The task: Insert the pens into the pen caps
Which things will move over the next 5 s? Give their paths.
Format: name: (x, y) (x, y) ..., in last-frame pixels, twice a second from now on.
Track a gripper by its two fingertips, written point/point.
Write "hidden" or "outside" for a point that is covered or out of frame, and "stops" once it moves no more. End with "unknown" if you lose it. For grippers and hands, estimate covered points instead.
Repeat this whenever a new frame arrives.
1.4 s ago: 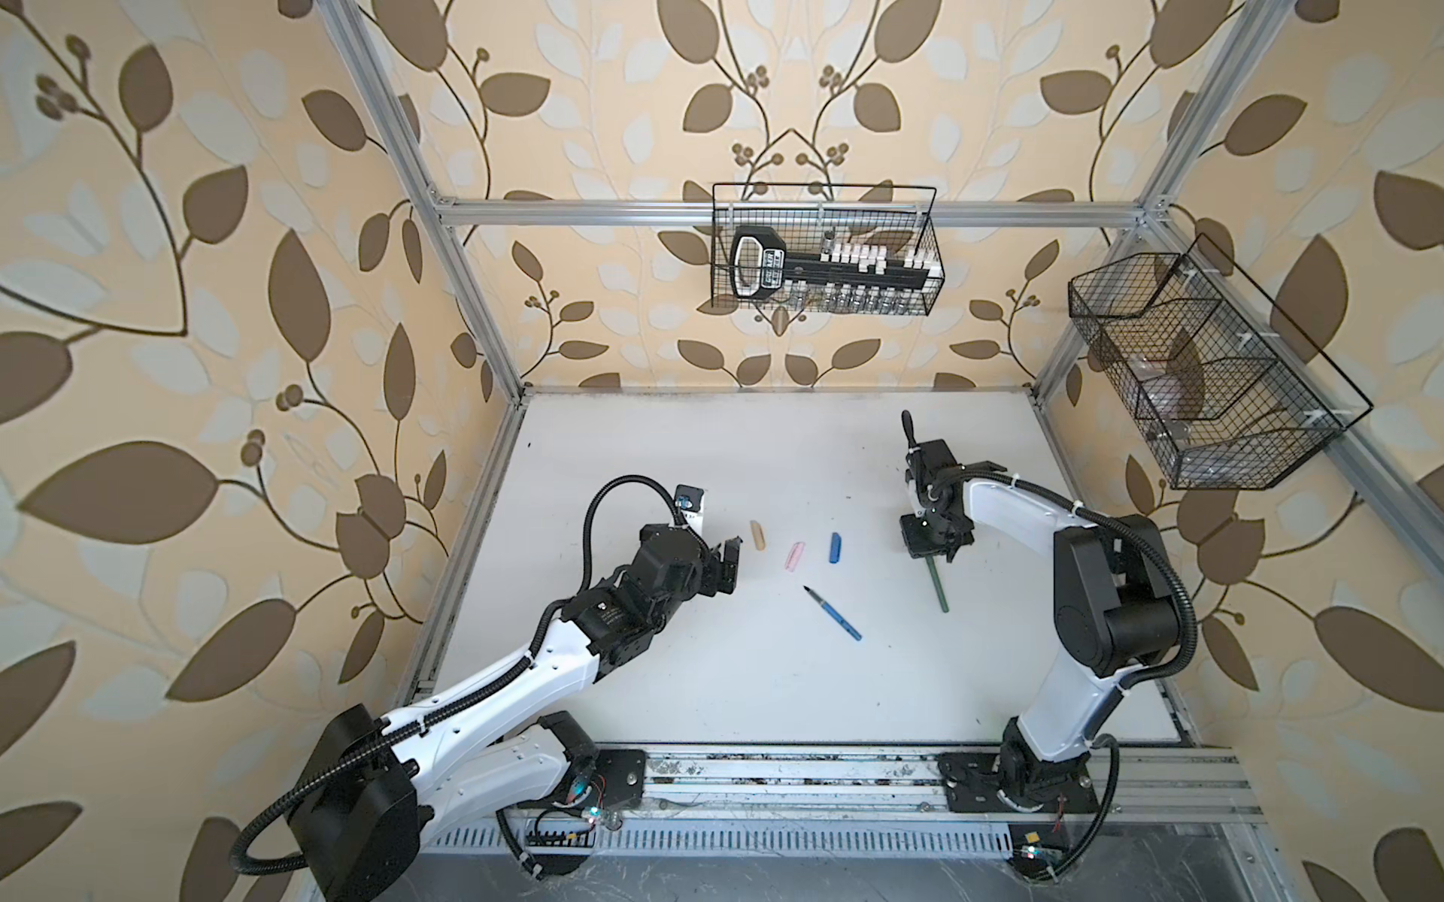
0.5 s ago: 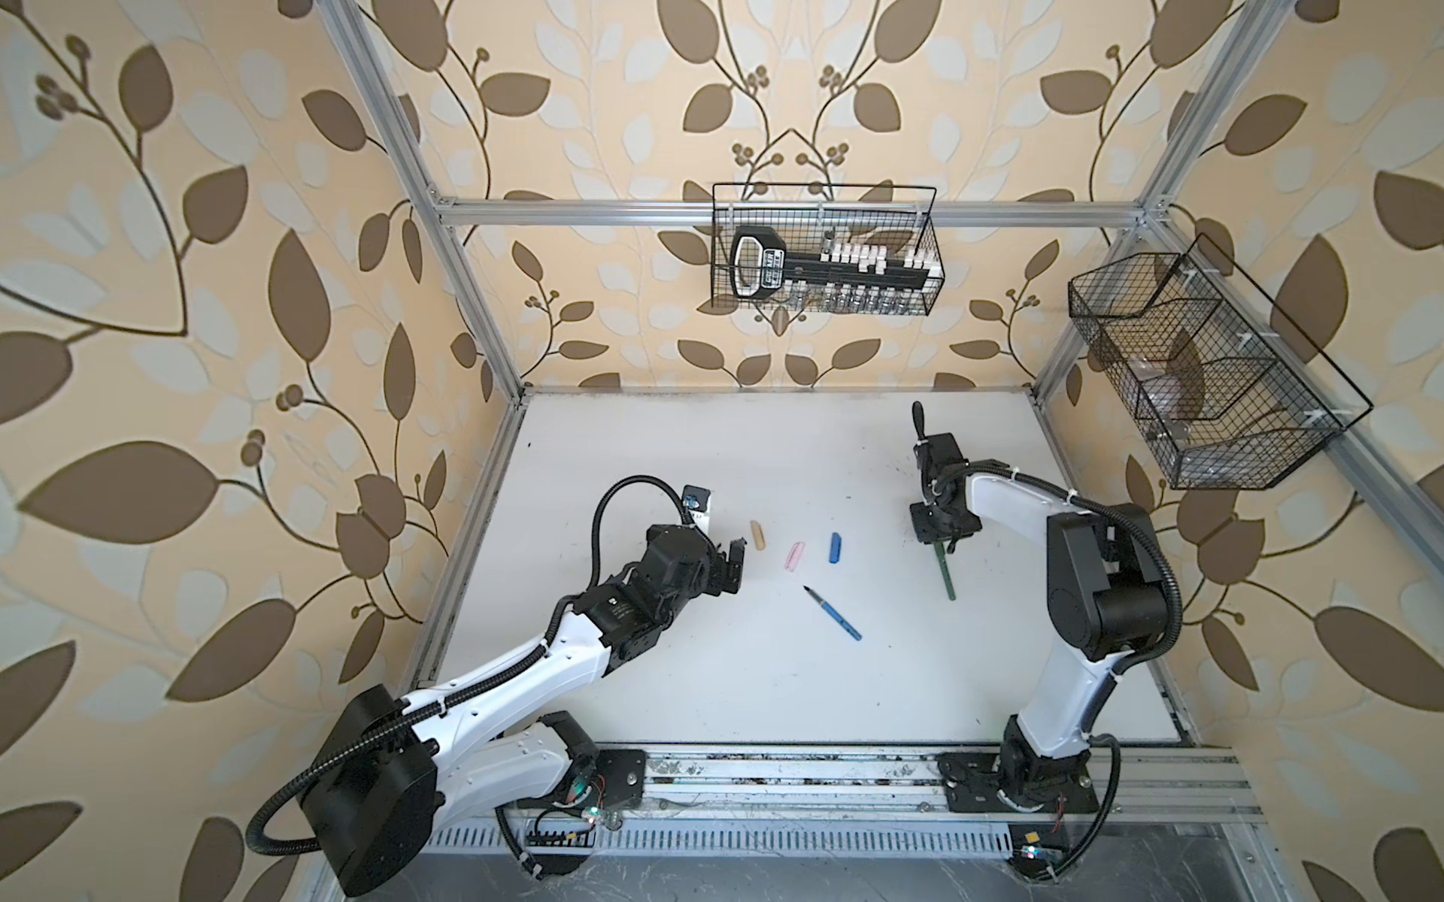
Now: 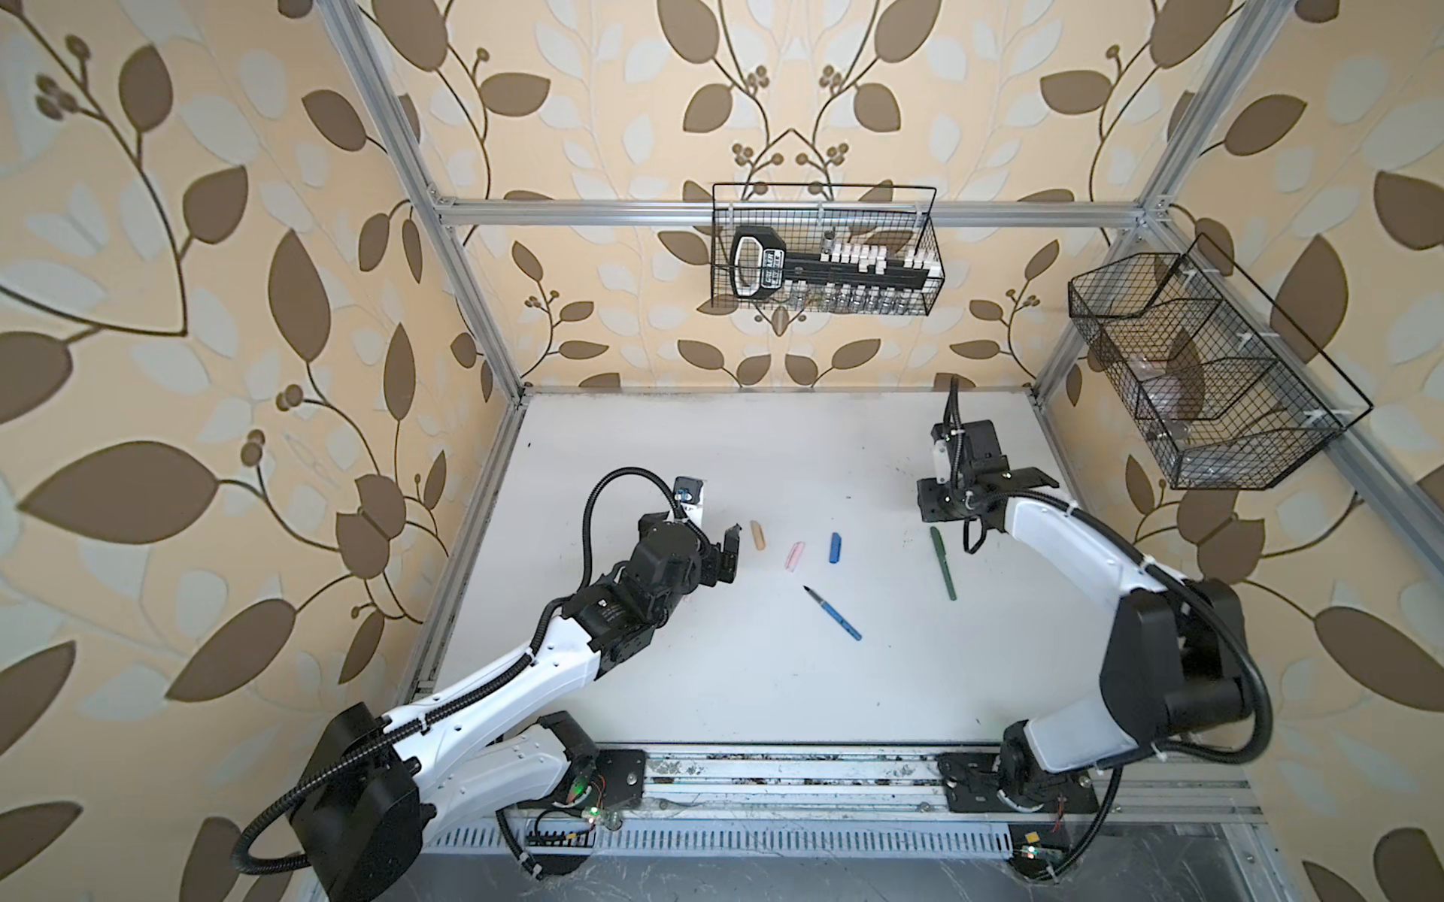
robot's right gripper: (919, 501)/(947, 499) (821, 583)/(844, 565) (811, 616)/(830, 599) (807, 602)/(824, 588) (812, 603)/(827, 591) (813, 604)/(825, 593) (819, 598)/(822, 595) stops

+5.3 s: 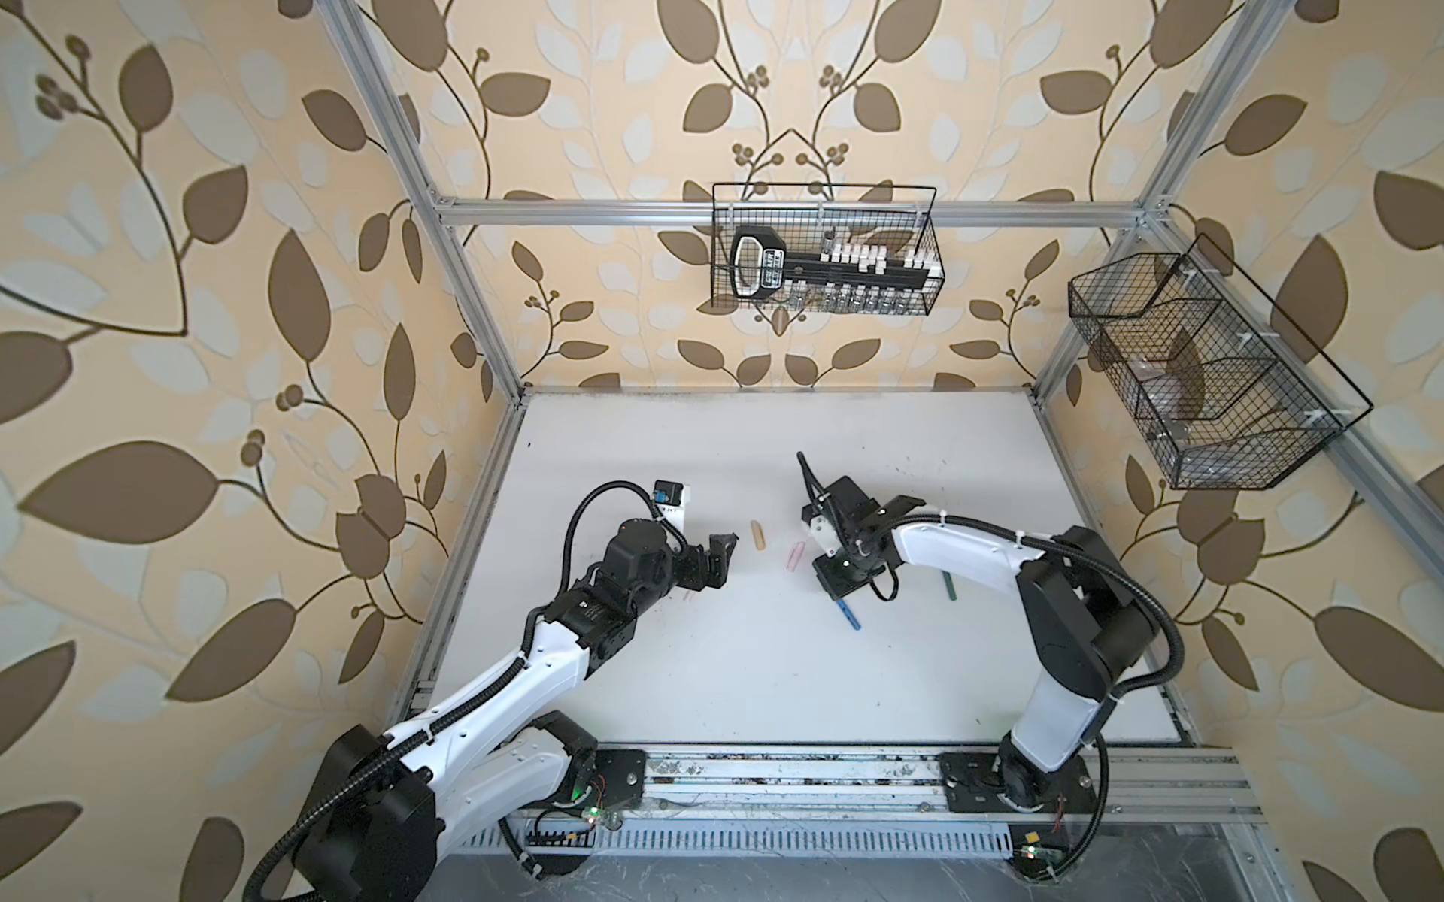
blue pen: (839, 600) (827, 575) (814, 554) (802, 549) (790, 543) (792, 540) (792, 540) (792, 541) (793, 543) (793, 548) (781, 540)
robot's left gripper: (680, 529)/(733, 539) (720, 538)/(764, 553) (769, 554)/(798, 573) (784, 560)/(806, 579) (793, 566)/(804, 576) (795, 568)/(803, 575) (794, 569)/(803, 576) (794, 570)/(802, 576) (797, 574)/(800, 576) (802, 585)/(805, 588) (779, 565)/(784, 569)
robot's right gripper: (826, 586)/(830, 584) (834, 551)/(837, 550) (817, 534)/(819, 534) (798, 533)/(799, 532) (789, 532)/(790, 531) (794, 527)/(795, 526) (794, 528)/(795, 527) (793, 532)/(795, 531) (794, 535)/(798, 533) (804, 536)/(816, 529) (850, 530)/(875, 529)

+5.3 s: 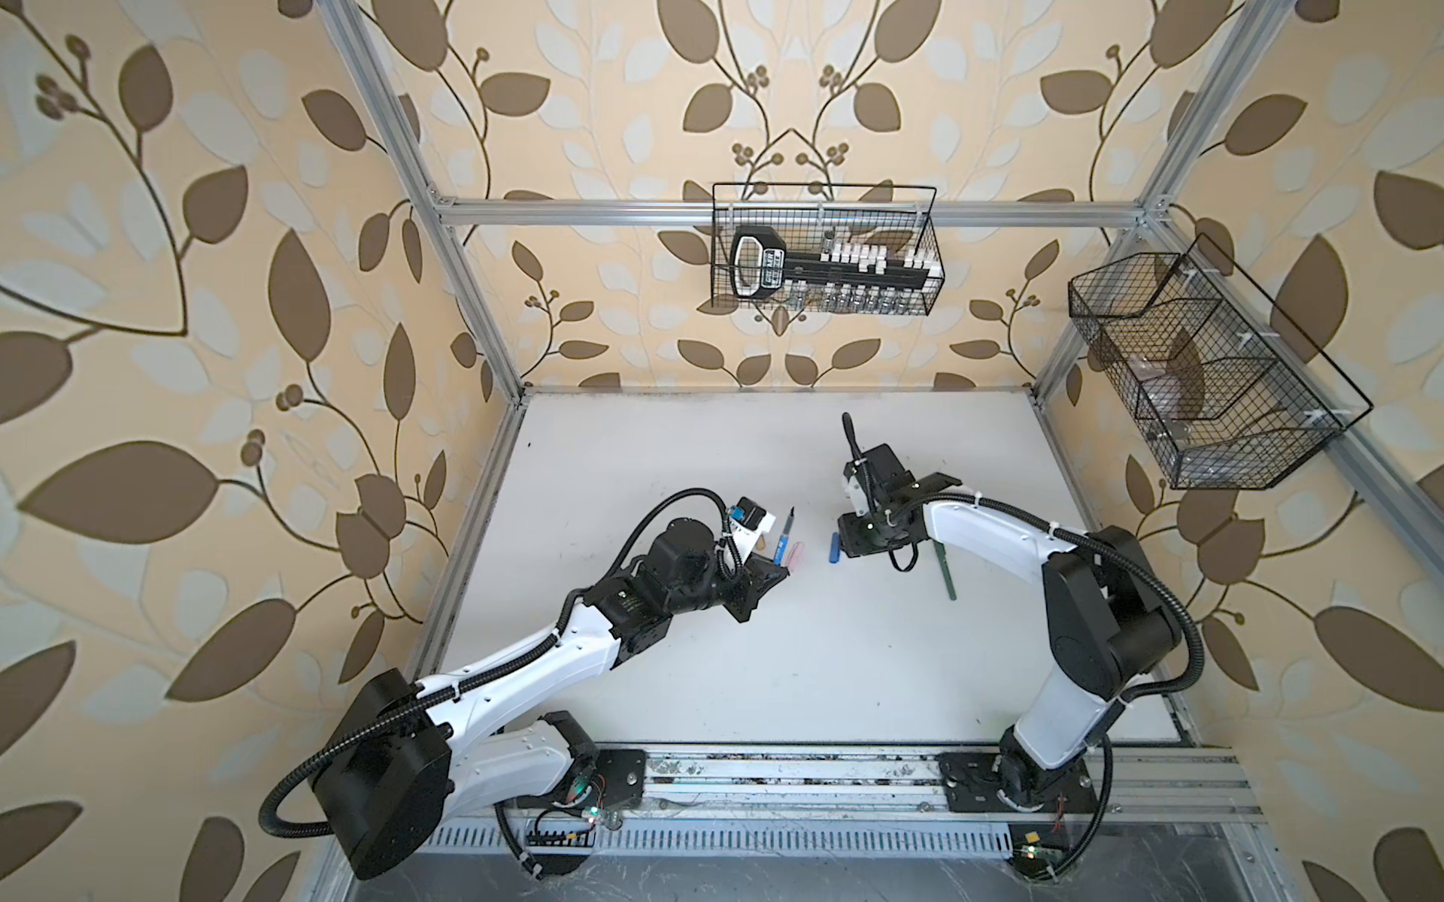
robot's right gripper: (841, 545)/(866, 540) (827, 555)/(851, 549) (819, 554)/(840, 548) (820, 548)/(840, 540) (824, 551)/(837, 545) (829, 557)/(839, 552) (843, 563)/(854, 559) (850, 568)/(860, 564) (845, 575)/(867, 567) (838, 558)/(859, 550) (841, 557)/(856, 551)

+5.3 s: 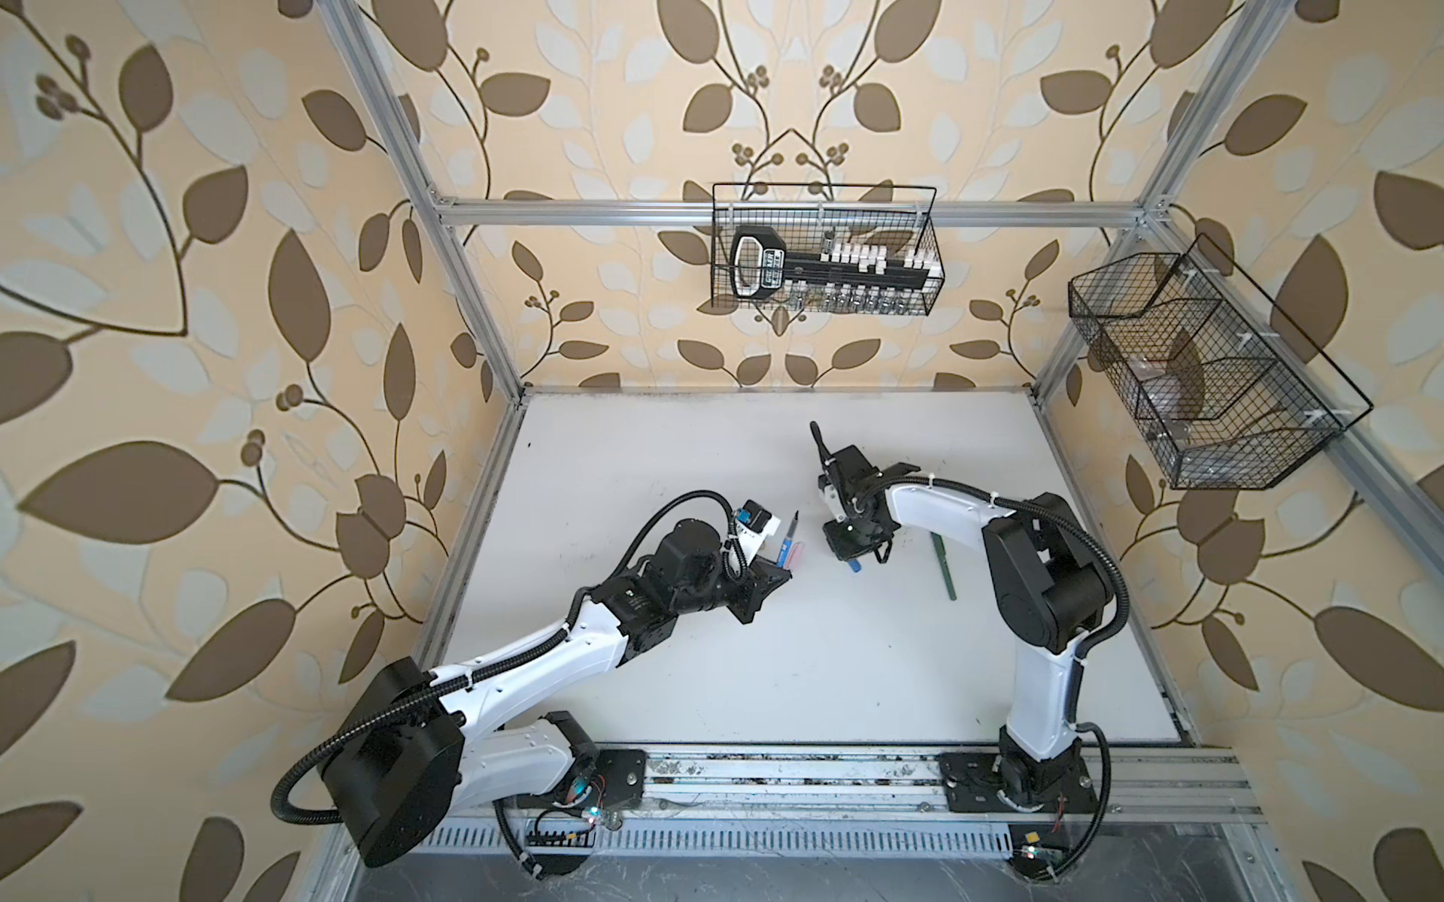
blue pen: (787, 543) (790, 557) (801, 566) stops
blue pen cap: (851, 559) (860, 568) (864, 557) (846, 530) (846, 519) (835, 521) stops
robot's left gripper: (783, 572)/(787, 575) (785, 583)/(789, 587) (794, 592)/(798, 596) stops
robot's right gripper: (840, 552)/(851, 548) (850, 558)/(859, 555) (854, 542)/(863, 540) (846, 512)/(851, 513) (847, 500)/(851, 500) (835, 500)/(839, 500) stops

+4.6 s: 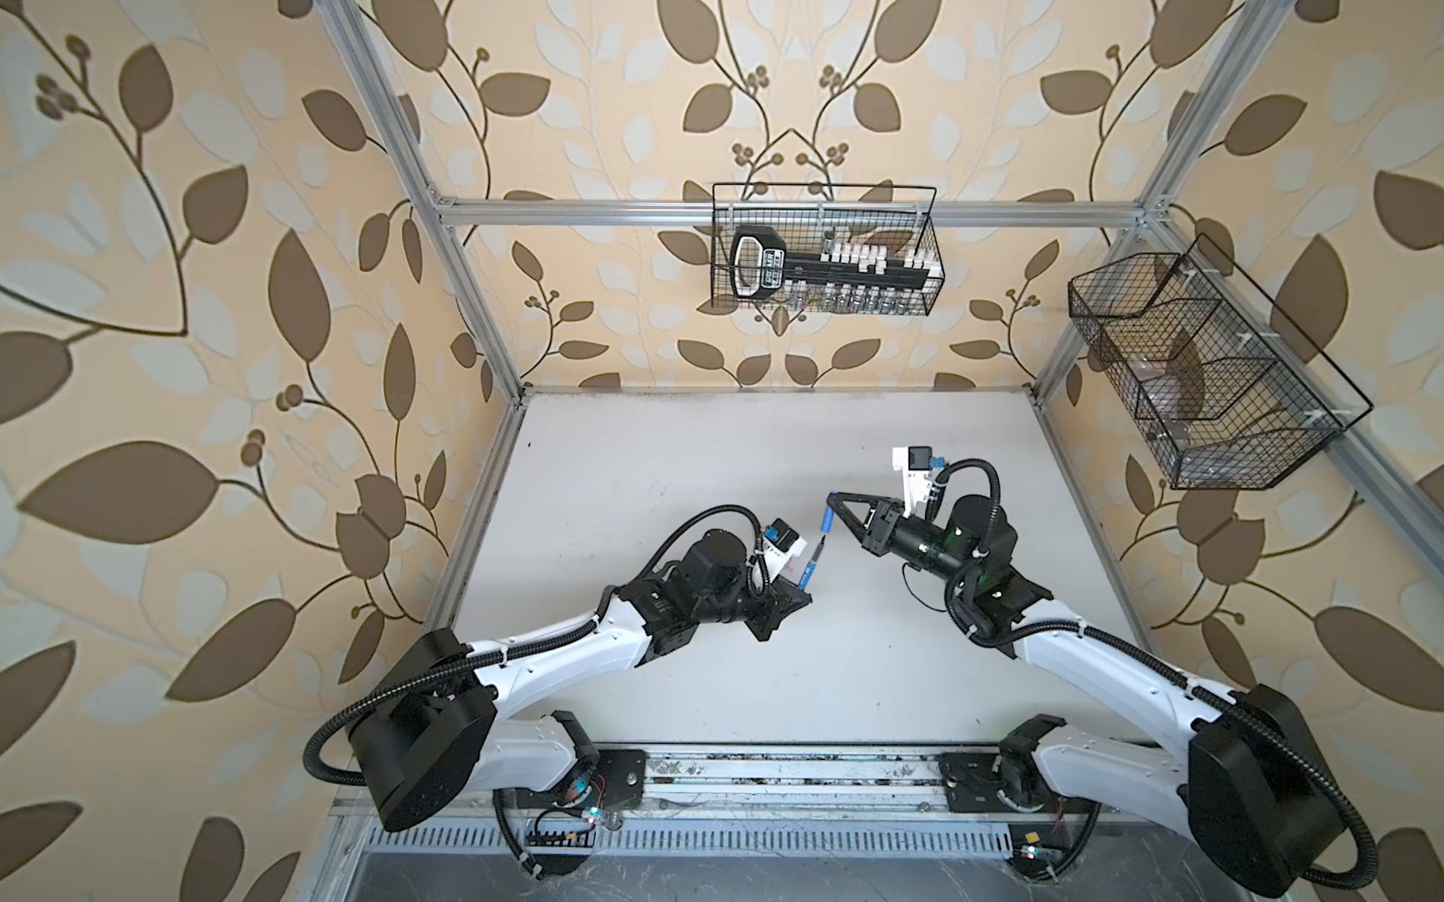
blue pen: (810, 571) (810, 571) (810, 569) (808, 565) (805, 561) (805, 561) (805, 561) (804, 558) (803, 555) (805, 536) (807, 518)
robot's left gripper: (804, 595)/(807, 599) (804, 595)/(808, 599) (805, 594)/(809, 598) (804, 591)/(808, 595) (801, 583)/(805, 588) (799, 586)/(802, 590) (799, 586)/(802, 591) (799, 578)/(803, 583) (799, 578)/(803, 583) (798, 572)/(802, 577) (802, 537)/(806, 542)
robot's right gripper: (830, 498)/(833, 497) (827, 509)/(831, 509) (828, 514)/(831, 513) (825, 523)/(829, 522) (824, 541)/(839, 534) (822, 519)/(835, 513) (809, 519)/(816, 515) (815, 517)/(825, 510) (805, 521)/(812, 515) (807, 515)/(809, 514) (812, 490)/(814, 488)

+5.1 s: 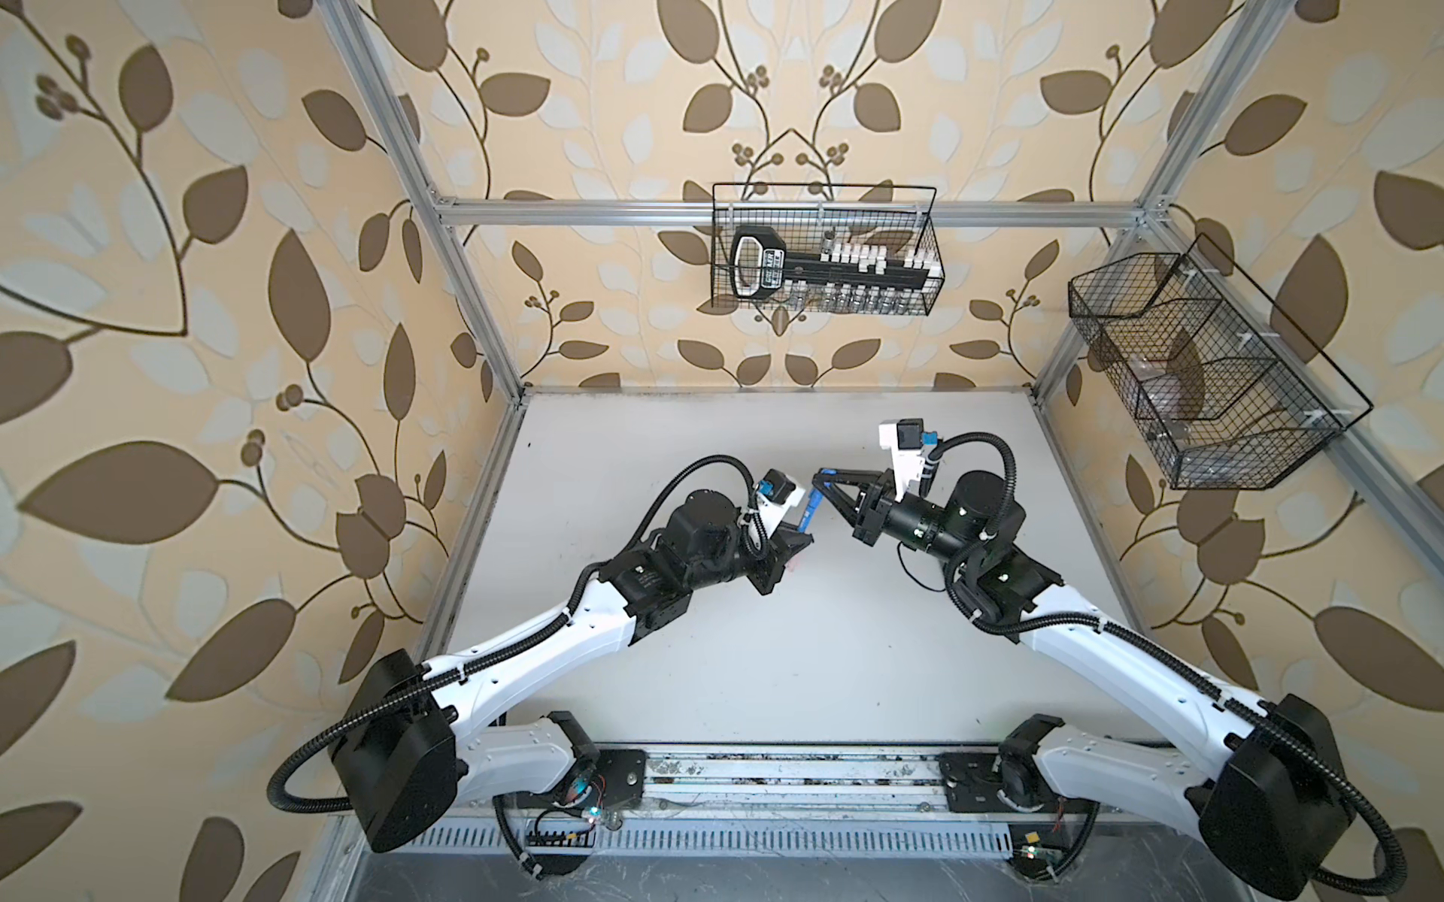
blue pen: (808, 514) (810, 511) (810, 526) (808, 531) (809, 531) (812, 532) (810, 527) (841, 536) (879, 550) (898, 567) (913, 585)
blue pen cap: (819, 489) (821, 485) (818, 495) (815, 499) (816, 500) (817, 502) (815, 497) (843, 507) (880, 520) (897, 538) (909, 558)
robot's left gripper: (802, 528)/(806, 533) (808, 528)/(812, 532) (804, 556)/(808, 560) (807, 552)/(811, 556) (810, 557)/(814, 561) (814, 558)/(817, 562) (811, 548)/(815, 552) (814, 516)/(827, 529) (706, 509)/(762, 526) (683, 528)/(739, 540) (684, 531)/(740, 543)
robot's right gripper: (813, 482)/(815, 481) (821, 477)/(823, 475) (847, 516)/(860, 501) (811, 531)/(822, 518) (811, 504)/(822, 493) (809, 495)/(811, 493) (811, 494)/(812, 493) (824, 493)/(826, 493) (873, 491)/(876, 491) (898, 535)/(901, 535) (905, 549)/(908, 549)

